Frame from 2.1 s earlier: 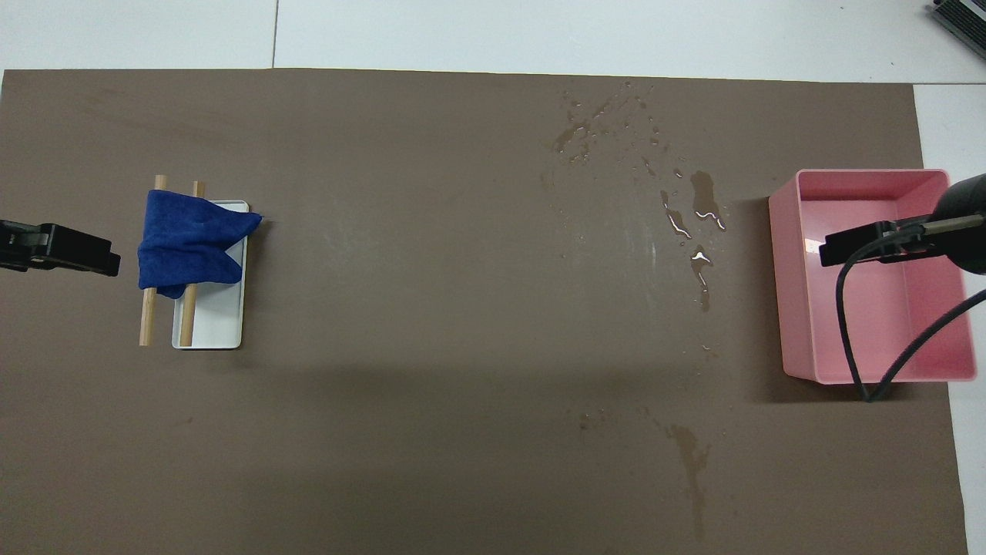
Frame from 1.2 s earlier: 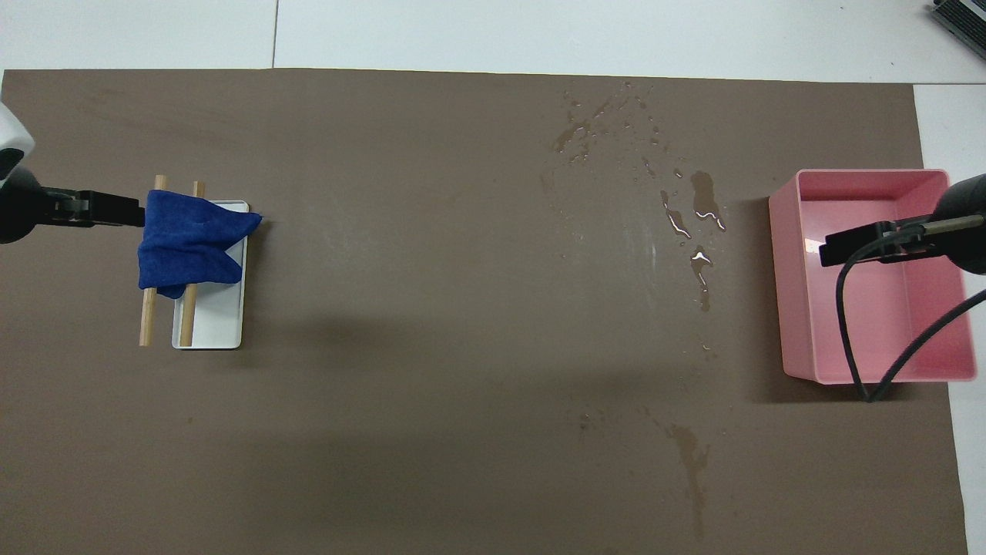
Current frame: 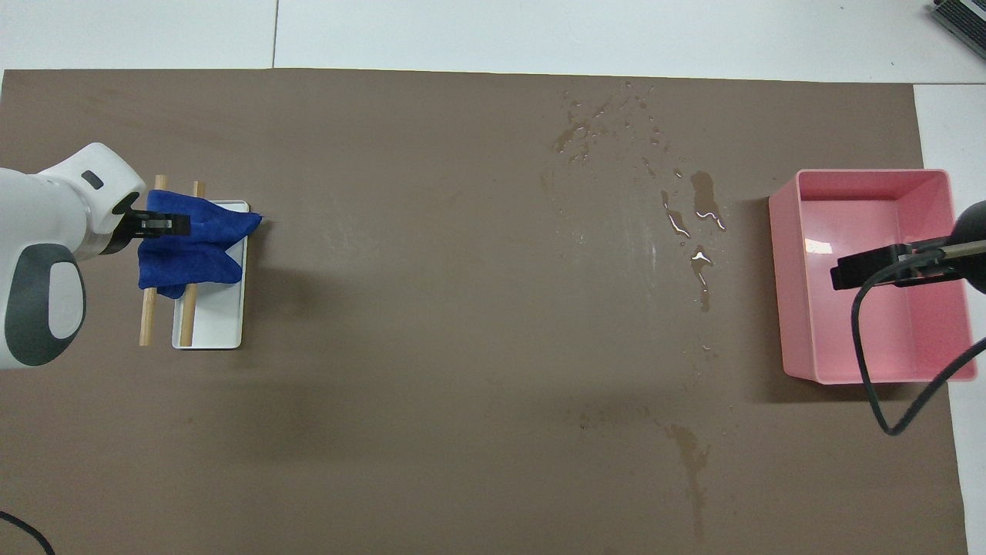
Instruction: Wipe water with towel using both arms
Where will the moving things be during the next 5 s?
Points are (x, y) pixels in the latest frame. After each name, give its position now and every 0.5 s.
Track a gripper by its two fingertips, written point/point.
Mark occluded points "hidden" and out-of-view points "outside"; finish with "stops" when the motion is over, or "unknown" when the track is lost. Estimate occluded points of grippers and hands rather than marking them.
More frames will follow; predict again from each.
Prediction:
blue towel: (190, 242) (190, 242) (192, 237) (218, 222) (402, 208) (506, 221) (529, 230) (541, 243) (547, 253) (585, 280) (661, 304)
robot's left gripper: (180, 223)/(128, 223) (162, 220)/(141, 220) (150, 217)/(145, 218) (188, 183)/(185, 187) (381, 169)/(381, 175) (481, 182)/(483, 187) (518, 194)/(520, 200) (545, 207)/(547, 213) (537, 227)/(539, 232) (526, 216)/(533, 249) (415, 174)/(392, 244)
robot's right gripper: (925, 270)/(838, 279) (876, 270)/(797, 277) (864, 286)/(787, 290) (800, 282)/(729, 284) (644, 327)/(595, 272) (590, 296)/(586, 212) (537, 287)/(539, 213) (526, 272)/(527, 213) (531, 258)/(529, 245) (580, 293)/(573, 285) (686, 295)/(675, 297)

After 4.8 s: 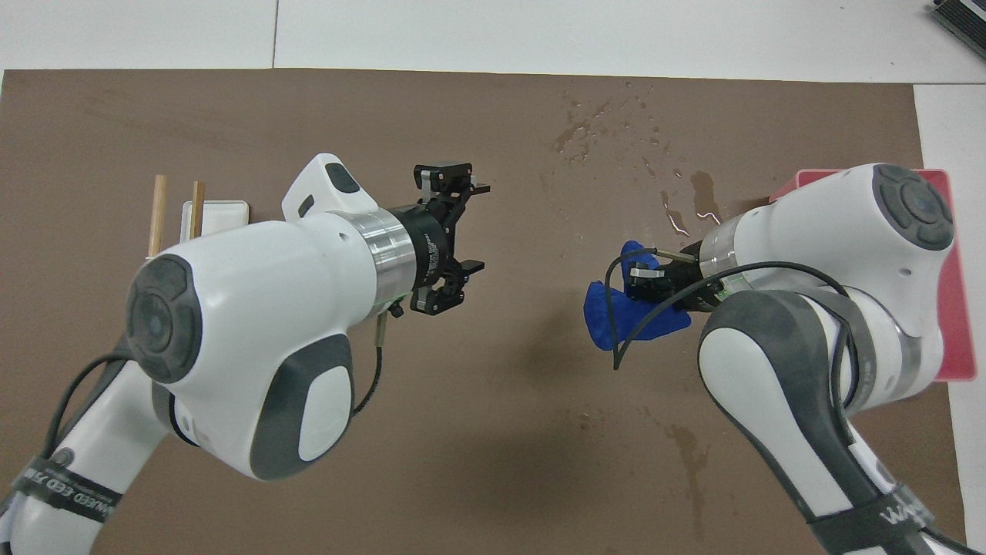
blue towel: (630, 304) (705, 305) (724, 292) (712, 281) (702, 257) (684, 226) (669, 200) (665, 172) (661, 183) (667, 210) (681, 240)
robot's left gripper: (480, 186)/(477, 255) (330, 188)/(276, 230) (173, 233)/(96, 231) (167, 256)/(90, 248) (146, 260)/(66, 253) (114, 268)/(27, 260) stops
robot's right gripper: (639, 301)/(629, 298) (722, 299)/(712, 303) (738, 287)/(730, 292) (728, 274)/(719, 278) (710, 245)/(702, 250) (687, 211)/(679, 215) (665, 184)/(657, 187) (672, 156)/(663, 159) (663, 175)/(655, 178) (673, 202)/(665, 205) (689, 232)/(681, 235)

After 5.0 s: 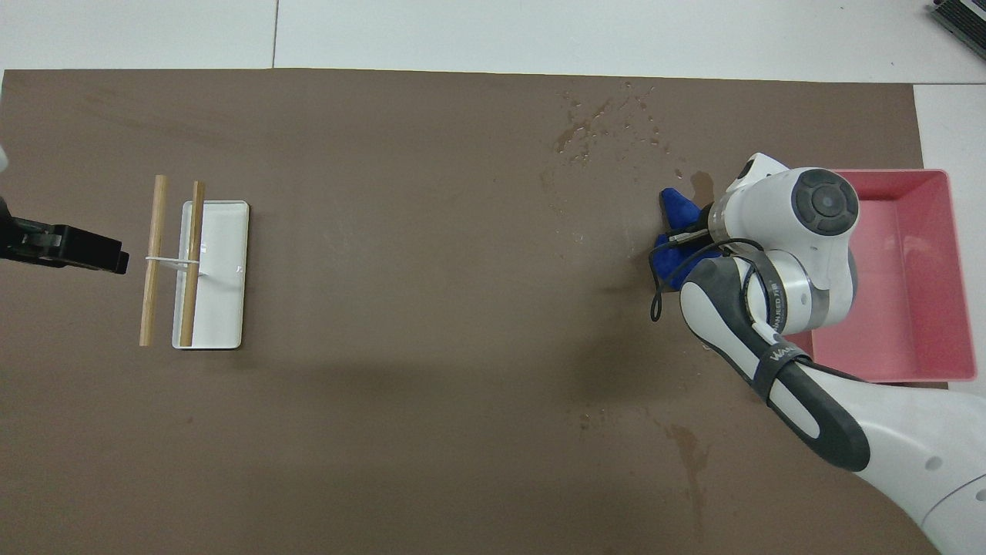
blue towel: (681, 240) (693, 270) (699, 331) (762, 353) (863, 312) (915, 277) (915, 269) (870, 278) (849, 284) stops
robot's right gripper: (690, 233)/(681, 235) (700, 265)/(691, 265) (701, 325)/(692, 325) (769, 357)/(758, 358) (883, 310)/(871, 313) (929, 252)/(917, 258) (931, 258)/(921, 263) (956, 246)/(905, 267) outside/(943, 278) outside/(904, 288) (964, 241)/(877, 280)

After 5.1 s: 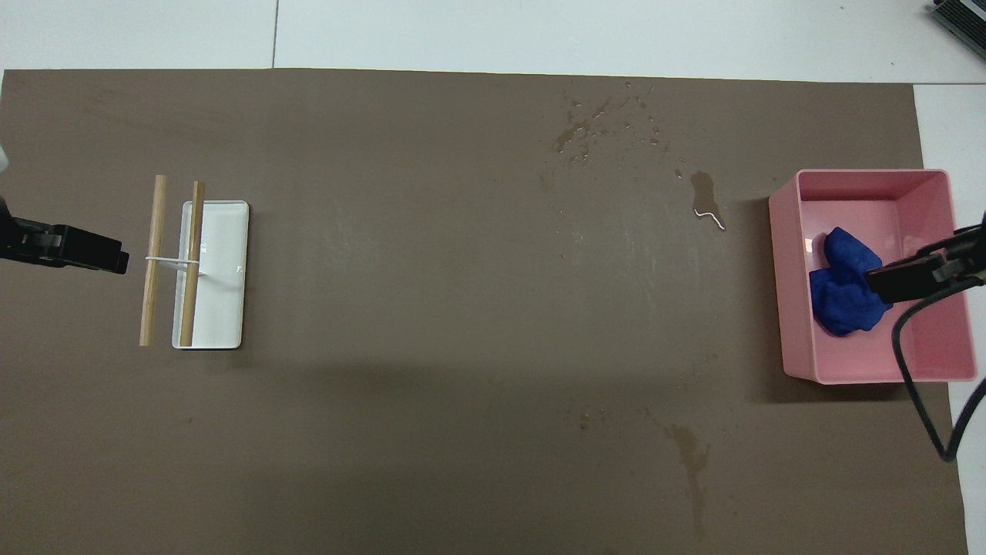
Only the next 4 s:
robot's right gripper: (961, 242)/(875, 280) (960, 233)/(874, 265) (948, 258)/(865, 280) (952, 261)/(869, 282) (952, 262)/(869, 282) (969, 260)/(886, 280) (967, 246)/(884, 266) stops

